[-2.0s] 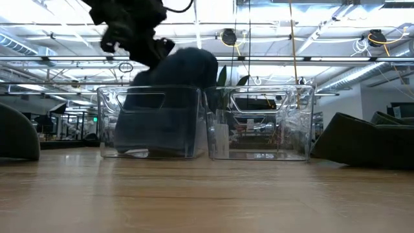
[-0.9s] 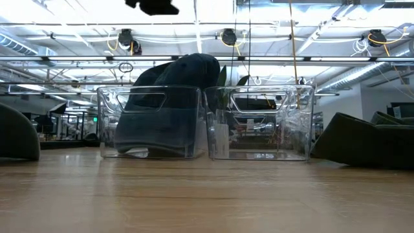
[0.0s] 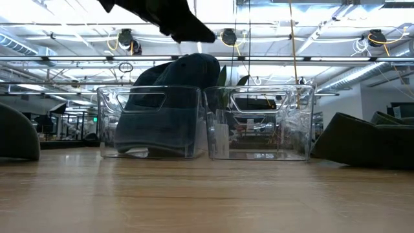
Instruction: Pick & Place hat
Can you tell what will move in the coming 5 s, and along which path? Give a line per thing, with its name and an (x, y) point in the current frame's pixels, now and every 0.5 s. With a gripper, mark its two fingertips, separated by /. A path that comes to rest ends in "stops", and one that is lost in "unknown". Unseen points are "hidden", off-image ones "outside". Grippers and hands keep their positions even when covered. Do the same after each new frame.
navy blue baseball cap: (171, 100) (169, 108) (166, 115) stops
robot's left gripper: (215, 40)/(214, 36) (202, 73)/(202, 73) (195, 110)/(195, 110) (195, 126)/(195, 126) (197, 112)/(197, 112) (192, 64)/(190, 55) (171, 3)/outside outside (82, 18)/outside (46, 18)/outside outside

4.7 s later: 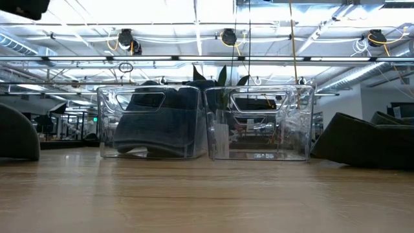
olive green baseball cap: (14, 133) (14, 133) (14, 133) (14, 133) (14, 133) (14, 133) (14, 133) (16, 129) (36, 65) (72, 31) (123, 10)
robot's left gripper: (37, 19)/outside outside outside outside outside outside outside outside outside outside outside

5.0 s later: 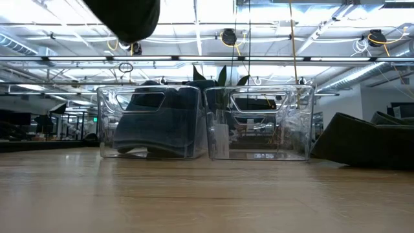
olive green baseball cap: (123, 10) hidden hidden hidden hidden hidden hidden (256, 5) (274, 10) (277, 34) (253, 52)
robot's right gripper: outside outside outside outside outside outside outside outside outside outside (262, 18)/(261, 18)

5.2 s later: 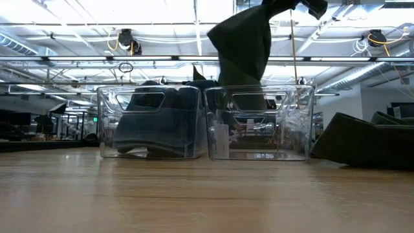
olive green baseball cap: (242, 55) (246, 63) (250, 70) (254, 88) (257, 104) (256, 114) (258, 118) (260, 119) stops
robot's right gripper: (259, 20)/(259, 20) (261, 26)/(260, 26) (266, 30)/(265, 30) (265, 38)/(265, 38) (267, 69)/(267, 69) (265, 97)/(265, 97) (274, 106)/(274, 106) (269, 103)/(268, 102) (272, 88)/(265, 81) (237, 48)/(230, 46) (230, 89)/(230, 89)

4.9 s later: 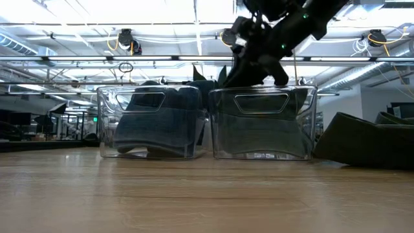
robot's left gripper: outside outside outside outside outside outside outside outside outside (115, 11)/outside (109, 7)/outside
robot's right gripper: (226, 85)/(225, 84) (246, 104)/(246, 104) (247, 80)/(246, 79) (256, 42)/(251, 43) (283, 3)/(268, 13) (368, 0)/(334, 28) outside outside outside outside outside

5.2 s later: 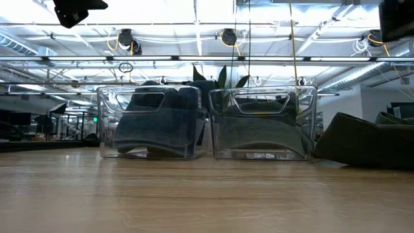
olive green baseball cap: (369, 144) (373, 149) (366, 113) (351, 58) (338, 27) (320, 3) hidden hidden hidden hidden hidden
robot's left gripper: (109, 7)/outside (107, 7)/outside (107, 8)/outside (111, 10)/outside (112, 9)/outside (114, 4)/outside outside outside outside outside outside

